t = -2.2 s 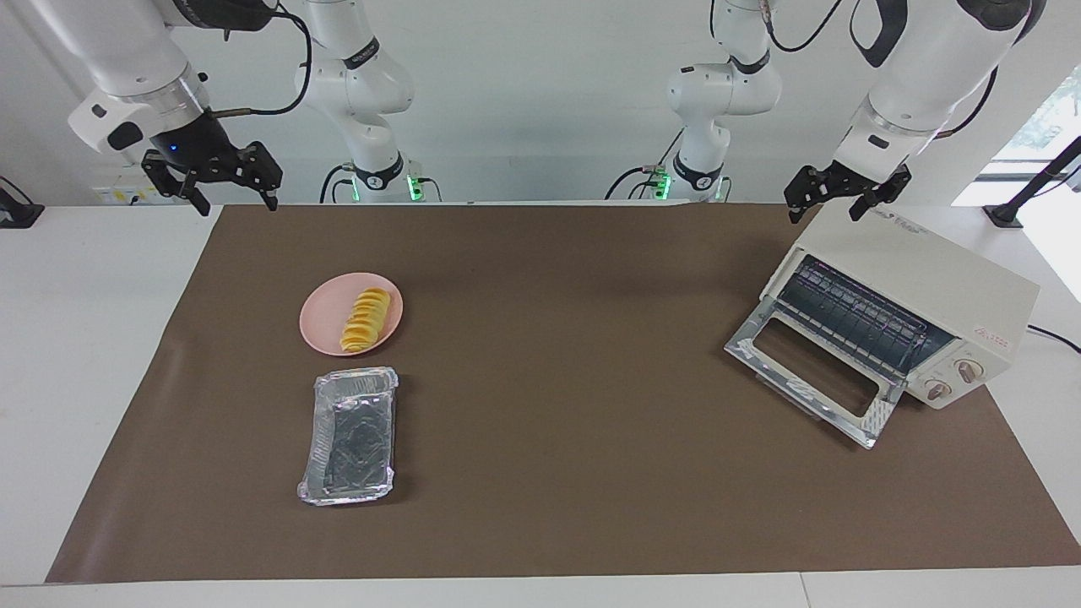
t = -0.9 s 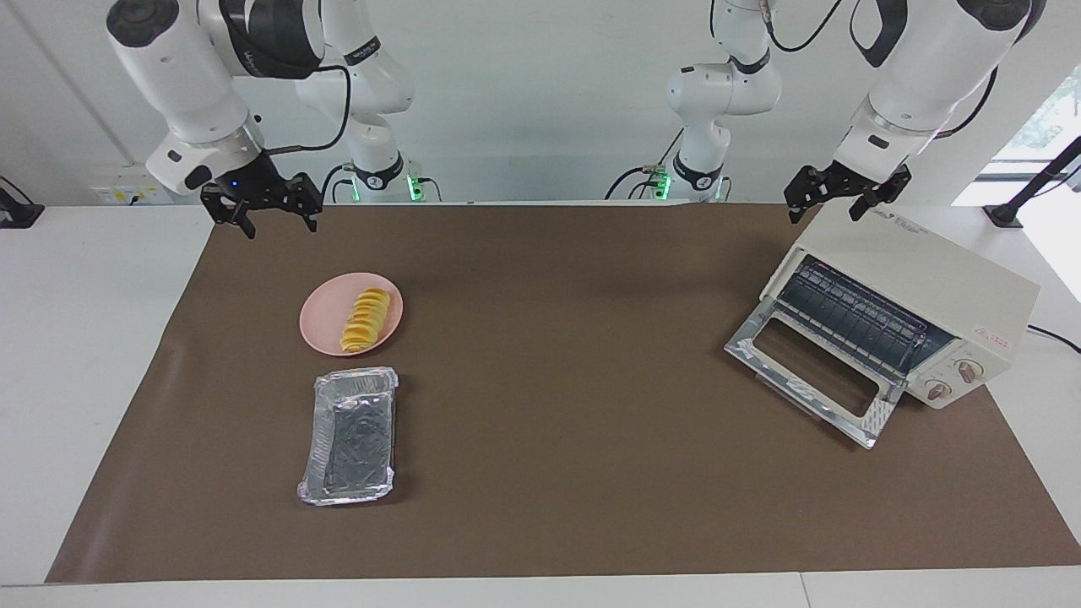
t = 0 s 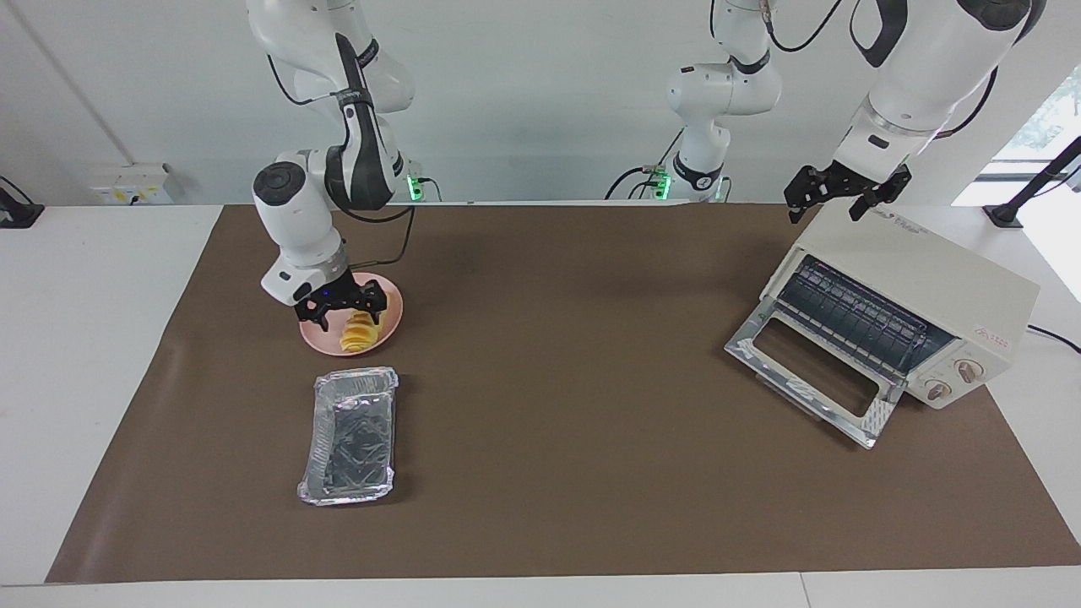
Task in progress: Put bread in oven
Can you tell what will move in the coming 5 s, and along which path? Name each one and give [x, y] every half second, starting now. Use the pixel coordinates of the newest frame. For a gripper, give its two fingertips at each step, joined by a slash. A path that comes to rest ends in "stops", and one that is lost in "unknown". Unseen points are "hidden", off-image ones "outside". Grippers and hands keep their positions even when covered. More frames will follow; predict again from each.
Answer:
yellow ridged bread loaf: [365, 319] [367, 319] [368, 321] [368, 320] [359, 321] [339, 342] [337, 398] [344, 438] [349, 448] stops
robot's right gripper: [325, 326]/[372, 320] [345, 339]/[390, 333] [357, 341]/[379, 337] [361, 339]/[370, 337] [353, 330]/[360, 329] [329, 351]/[337, 350] [327, 424]/[335, 423] [333, 458]/[341, 457] [339, 467]/[363, 463] [312, 447]/[366, 438] [285, 440]/[341, 429]

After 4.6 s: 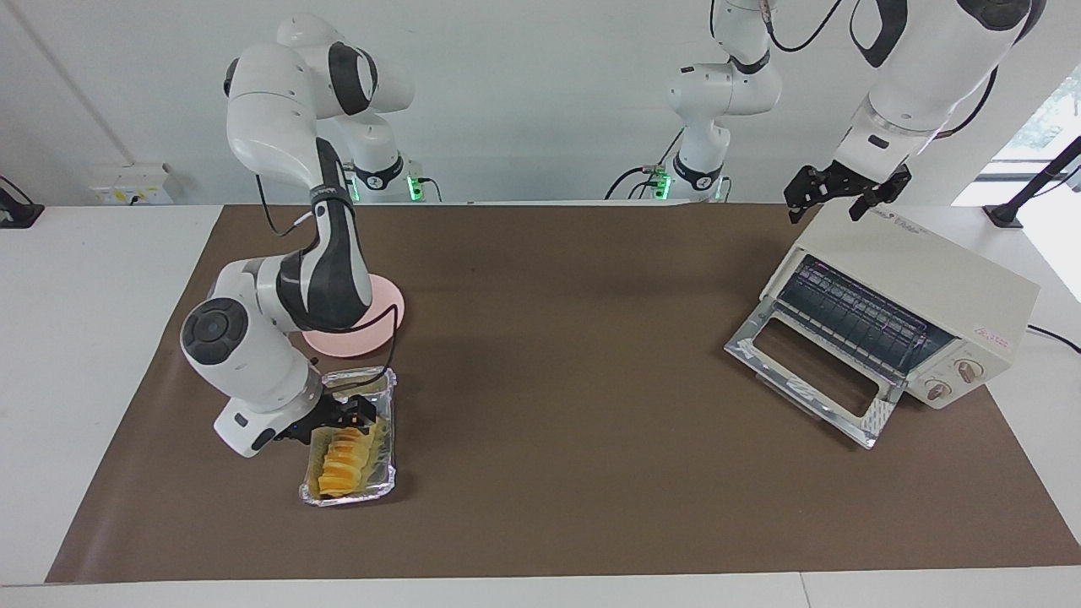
yellow ridged bread loaf: [348, 451] [348, 451] [348, 451] [349, 449] [372, 433] [409, 412] [523, 386] [590, 371] stops
aluminium foil tray: [351, 436] [351, 436] [351, 436] [353, 433] [379, 417] [420, 397] [535, 374] [601, 361] stops
robot's left gripper: [798, 219]/[854, 216] [798, 219]/[854, 216] [798, 219]/[854, 216] [798, 219]/[854, 216] [798, 219]/[854, 216] [798, 219]/[854, 216] [798, 219]/[854, 216] [798, 219]/[854, 216] [798, 219]/[854, 216] [791, 218]/[848, 215] [647, 220]/[704, 224]
robot's right gripper: [309, 441]/[363, 432] [281, 443]/[336, 432] [299, 436]/[330, 429] [316, 432]/[316, 432] [324, 414]/[325, 414] [459, 362]/[460, 362] [562, 336]/[562, 336] [563, 356]/[564, 356] [550, 348]/[574, 346] [465, 336]/[516, 337] [312, 327]/[371, 323]

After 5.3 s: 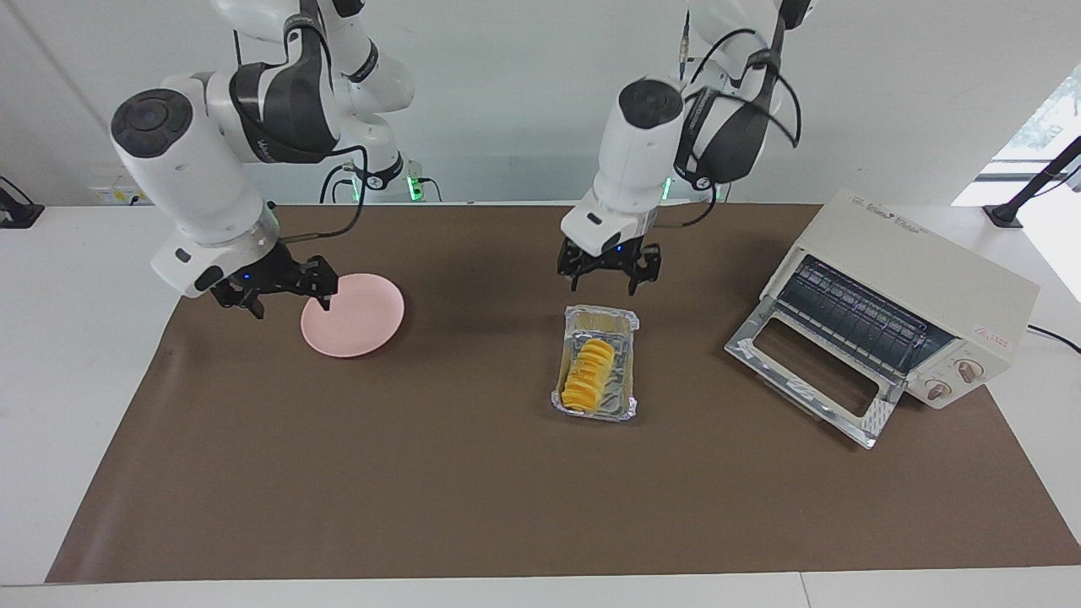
yellow ridged bread loaf: [588, 373] [588, 373] [588, 373] [595, 370] [621, 366] [738, 373] [845, 356] [855, 346] [866, 336] stops
aluminium foil tray: [596, 363] [596, 363] [596, 363] [604, 360] [630, 354] [740, 363] [840, 342] [850, 335] [861, 324] stops
robot's left gripper: [581, 281]/[635, 284] [540, 339]/[584, 340] [552, 343]/[576, 344] [559, 342]/[569, 342] [577, 337]/[578, 337] [693, 354]/[693, 353] [790, 352]/[790, 351] [803, 344]/[804, 343] [825, 333]/[826, 332] [820, 329]/[824, 324] [826, 341]/[866, 313]
robot's right gripper: [264, 314]/[325, 307] [216, 229]/[279, 221] [202, 220]/[265, 215] stops

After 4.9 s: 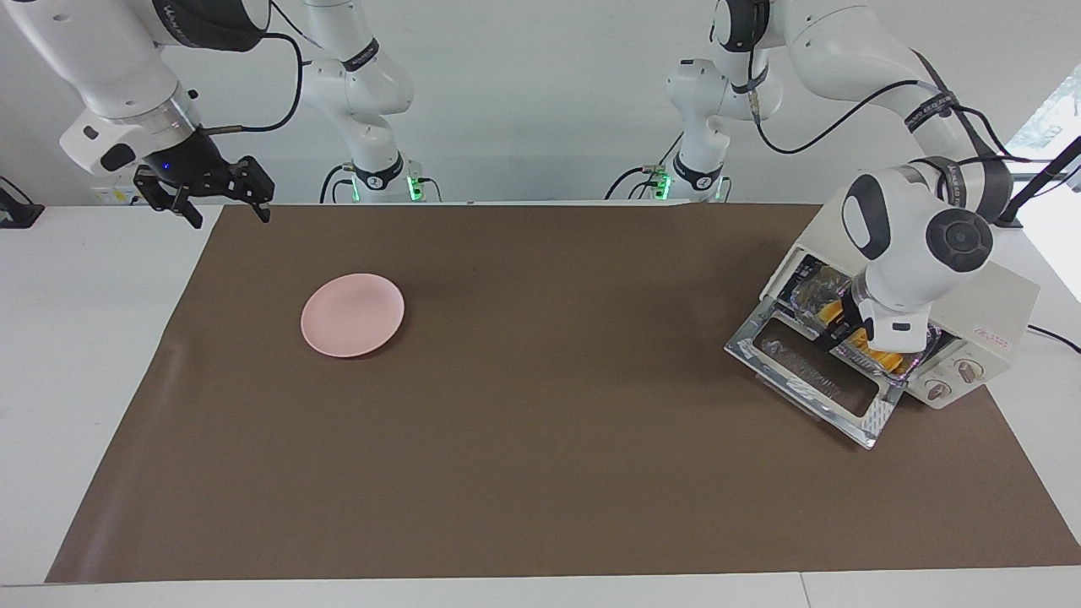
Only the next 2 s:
robot's left gripper: [825, 344]/[852, 317] [834, 296]/[890, 288] [814, 228]/[872, 229] [807, 198]/[866, 197] [798, 208]/[855, 208]

